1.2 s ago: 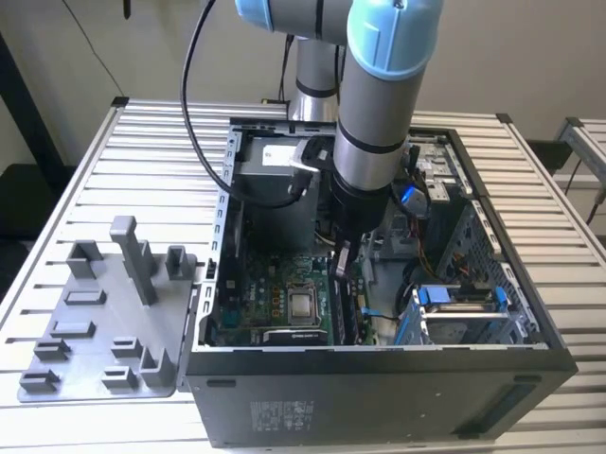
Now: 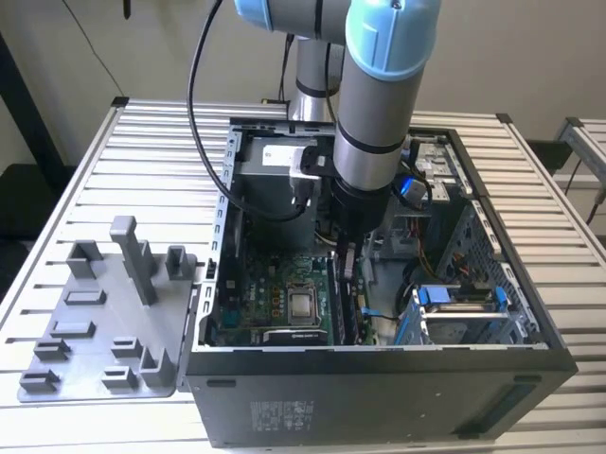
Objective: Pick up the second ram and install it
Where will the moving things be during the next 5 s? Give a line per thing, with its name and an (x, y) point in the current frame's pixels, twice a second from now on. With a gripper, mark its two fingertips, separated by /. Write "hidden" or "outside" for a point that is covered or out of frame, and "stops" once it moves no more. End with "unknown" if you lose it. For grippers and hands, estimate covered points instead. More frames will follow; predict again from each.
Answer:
black two-finger gripper: (346, 279)/(346, 273) (346, 279)/(346, 273) (346, 280)/(346, 274) (348, 281)/(348, 275) (349, 282)/(349, 277) (350, 284)/(350, 278) (351, 288)/(351, 282) (351, 292)/(351, 287) (351, 290)/(351, 285) (353, 284)/(353, 278) (354, 277)/(354, 272)

